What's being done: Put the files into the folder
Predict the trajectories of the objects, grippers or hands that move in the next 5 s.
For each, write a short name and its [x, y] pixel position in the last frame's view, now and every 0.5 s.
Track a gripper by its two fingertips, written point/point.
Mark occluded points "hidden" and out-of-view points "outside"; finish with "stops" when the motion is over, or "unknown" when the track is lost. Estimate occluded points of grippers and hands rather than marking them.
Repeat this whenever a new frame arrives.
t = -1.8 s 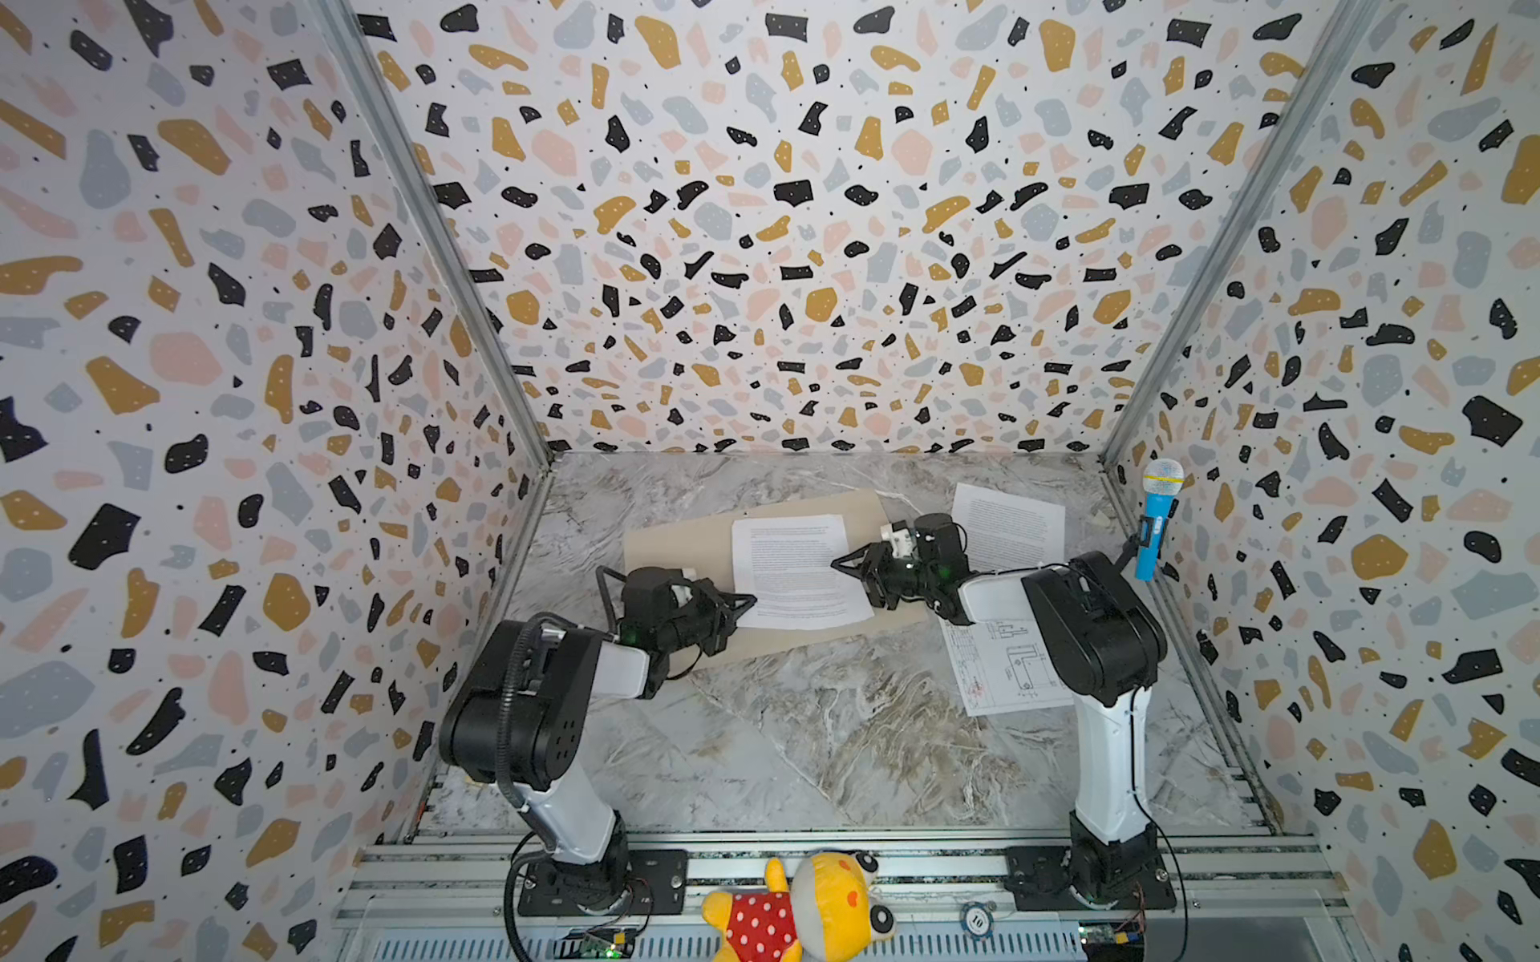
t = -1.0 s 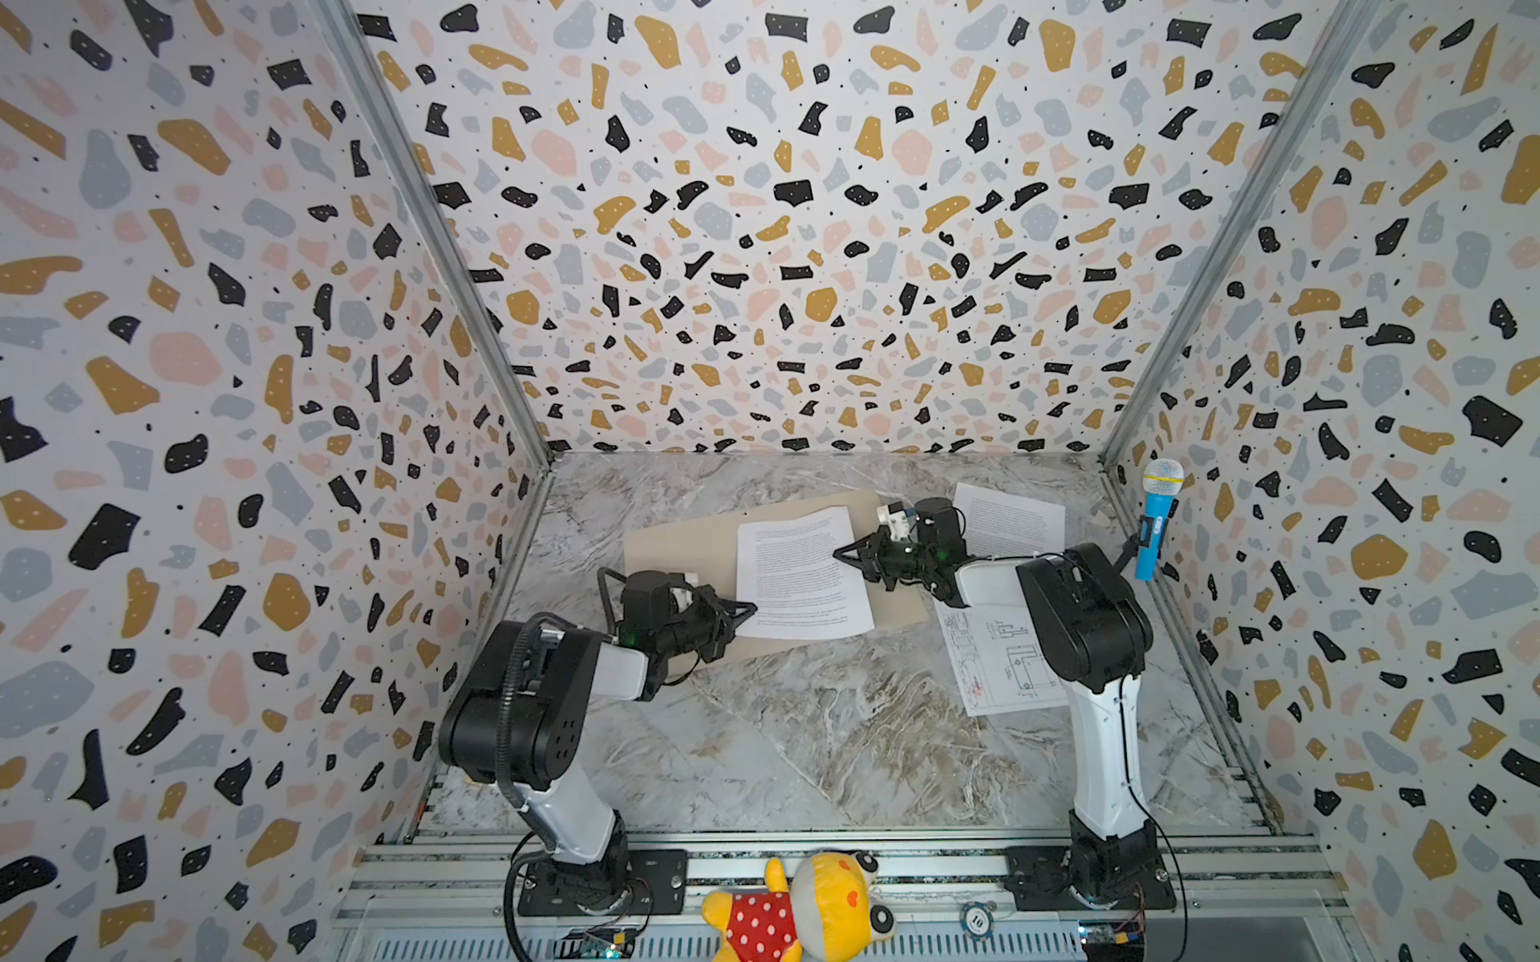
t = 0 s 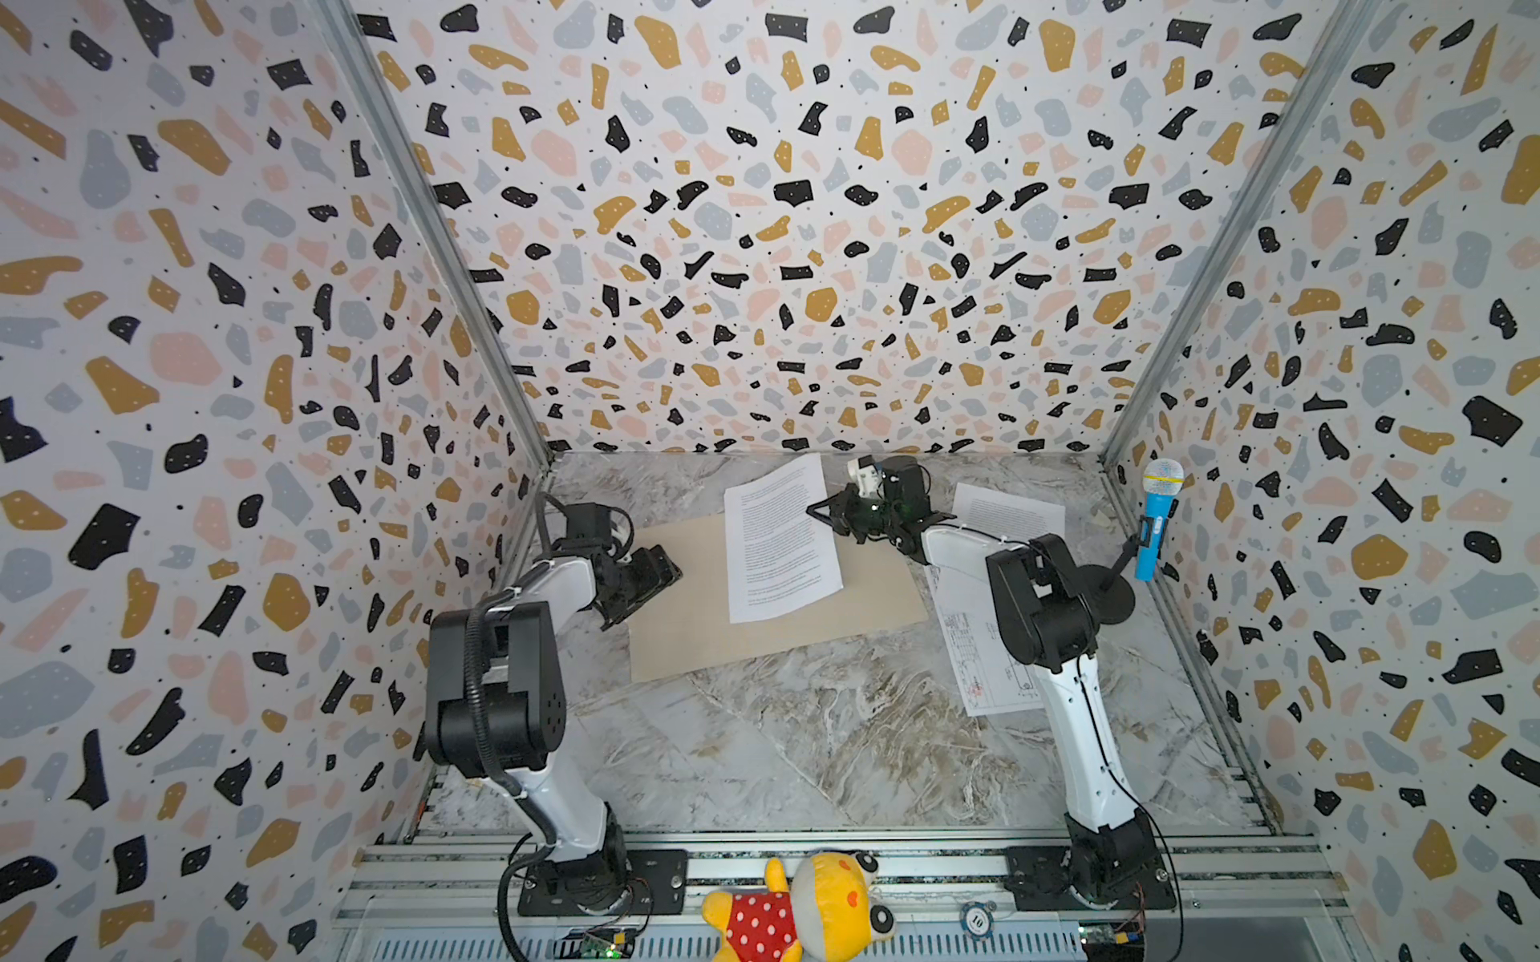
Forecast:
white printed text sheet: [780, 541] [763, 517] [750, 506] [737, 495] [722, 495] [718, 505] [718, 517] [723, 527] [727, 538] [727, 548] [727, 558]
robot's left gripper: [642, 601]/[678, 574] [610, 604]/[648, 578] [634, 592]/[665, 566] [643, 586]/[671, 558] [649, 584]/[674, 555] stops
robot's right gripper: [809, 508]/[809, 508] [786, 490]/[786, 490] [767, 489]/[768, 489] [762, 476]/[762, 476] [746, 477]/[747, 477] [741, 488]/[741, 488] [741, 498]/[741, 498] [743, 507]/[743, 507] [750, 516]/[750, 516] [753, 528]/[753, 528] [753, 531]/[753, 531]

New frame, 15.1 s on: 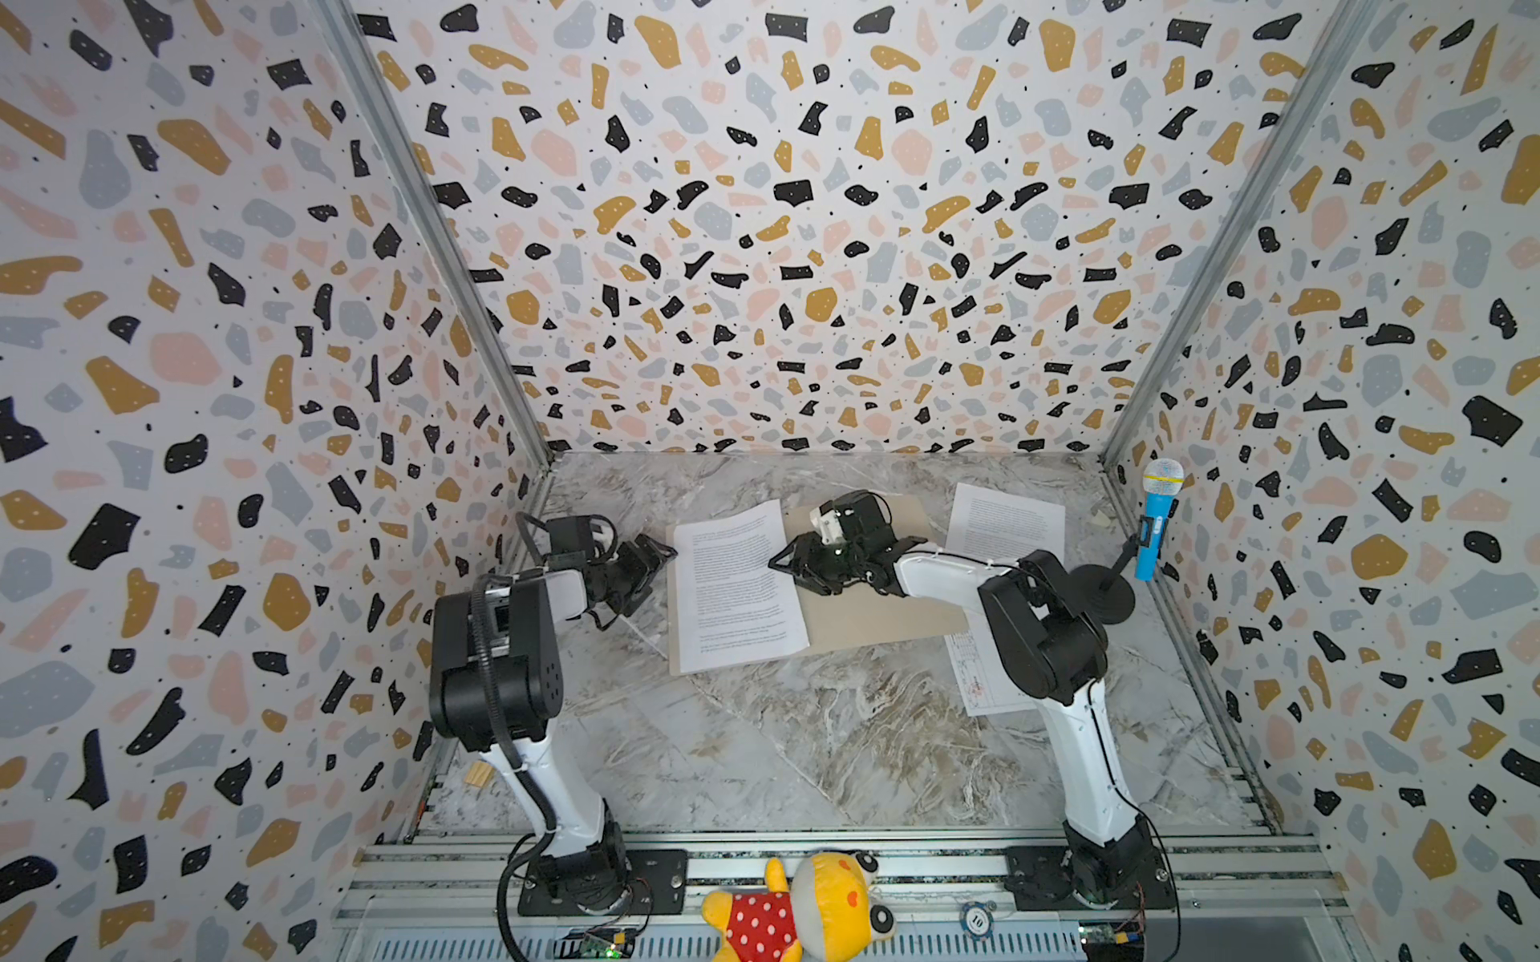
robot's left gripper: [652, 588]/[674, 553] [684, 557]/[710, 531] [791, 549]/[803, 540] [810, 557]/[818, 551] [814, 555]/[817, 553] [817, 555]/[818, 554] [819, 562]/[820, 561] [808, 564]/[810, 562] stops
robot's right gripper: [772, 561]/[787, 574] [811, 546]/[827, 556] [840, 580]/[848, 584] [839, 587]/[845, 591] [838, 585]/[843, 588] [829, 595]/[835, 599] [820, 593]/[824, 597] [816, 598]/[820, 601] stops

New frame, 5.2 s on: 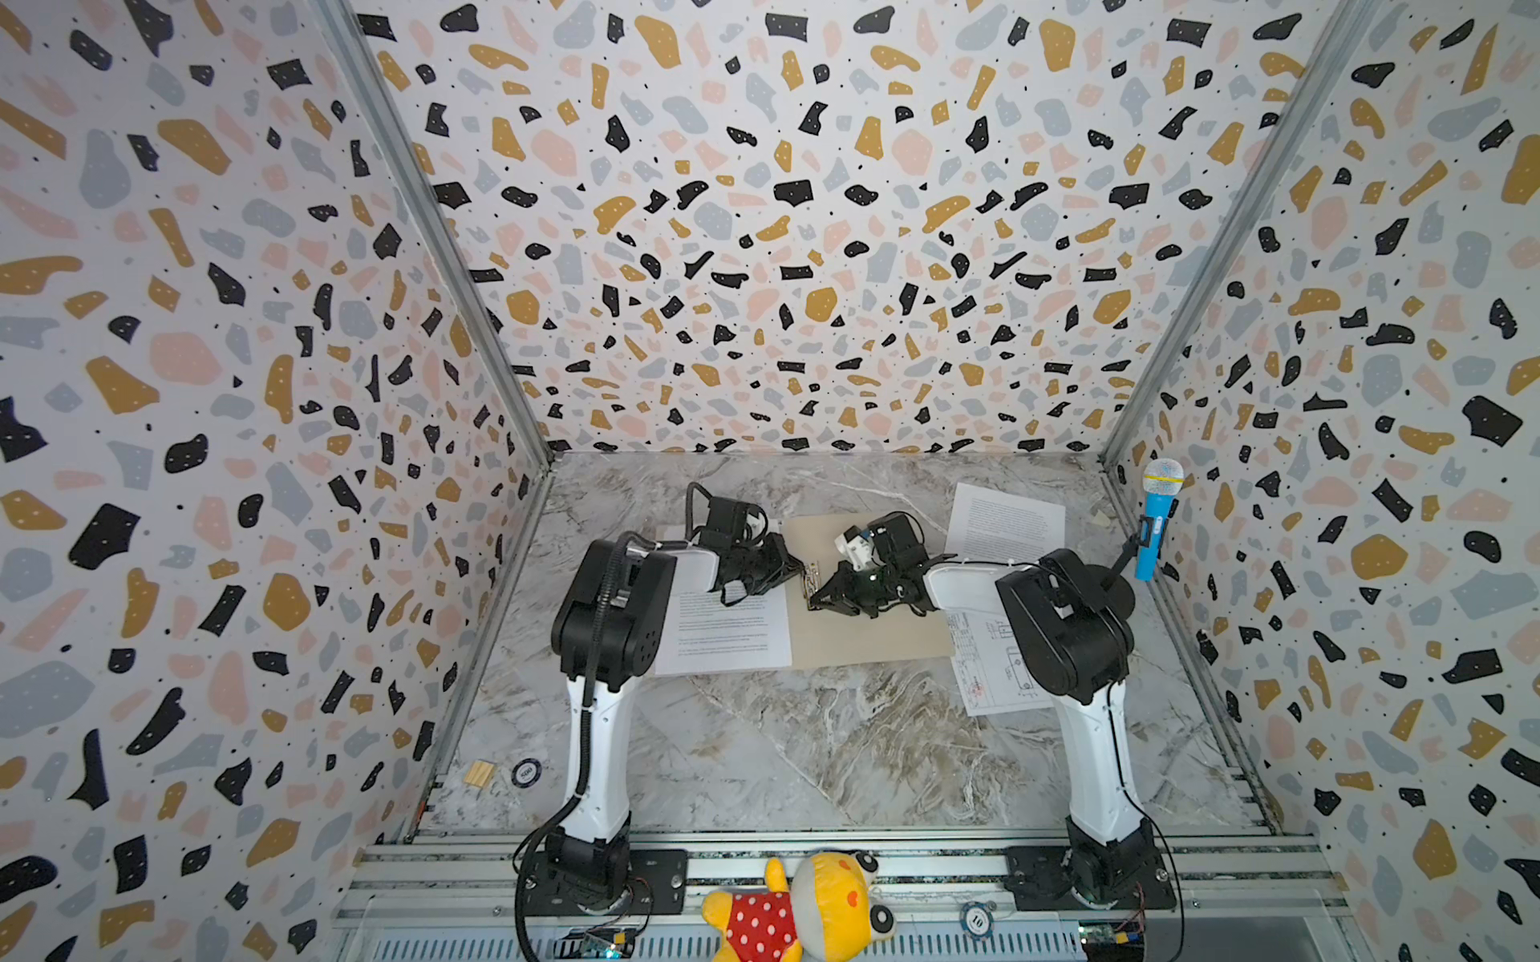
robot's right gripper: [813, 601]/[813, 601] [815, 602]/[816, 602] [816, 603]/[816, 603] [819, 601]/[820, 601] [821, 600]/[821, 601] [823, 598]/[823, 599] [825, 595]/[825, 595] [819, 591]/[820, 591] [831, 574]/[840, 582] [848, 587]/[859, 594] [851, 581]/[862, 587]

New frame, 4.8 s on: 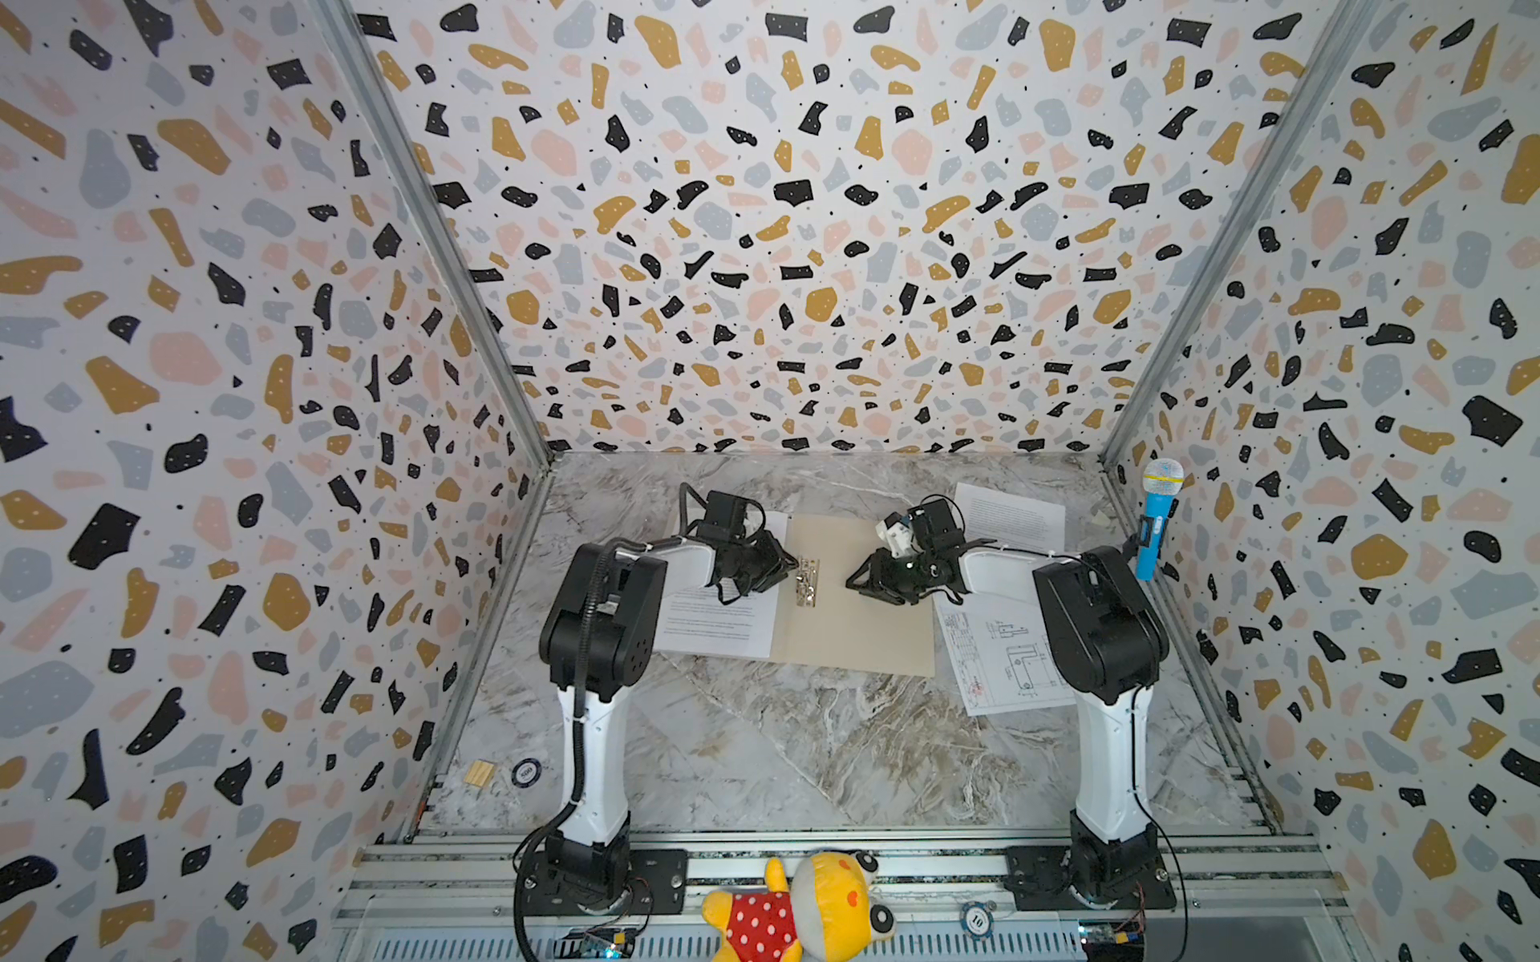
white printed text sheet: [719, 582] [719, 582] [724, 582] [729, 582] [729, 580] [729, 580] [729, 580] [715, 578] [700, 577] [687, 573] [686, 572]
open beige folder with metal clip: [787, 587] [787, 587] [793, 587] [799, 587] [799, 587] [799, 587] [799, 587] [785, 582] [770, 577] [754, 575] [753, 575]
robot's left gripper: [786, 573]/[797, 563] [785, 577]/[806, 547] [798, 577]/[816, 542] [817, 560]/[829, 523] [820, 544]/[827, 504] [810, 530]/[826, 492] [794, 533]/[818, 500] [779, 539]/[803, 506] [767, 533]/[795, 504] [772, 538]/[806, 514] [853, 559]/[890, 541]
robot's right gripper: [849, 582]/[860, 588] [853, 580]/[864, 587] [857, 580]/[868, 588] [875, 585]/[886, 593] [897, 583]/[909, 593] [928, 576]/[945, 588] [929, 598]/[947, 610] [925, 599]/[943, 611] [895, 577]/[912, 588] [901, 562]/[920, 573] [981, 570]/[1009, 581]

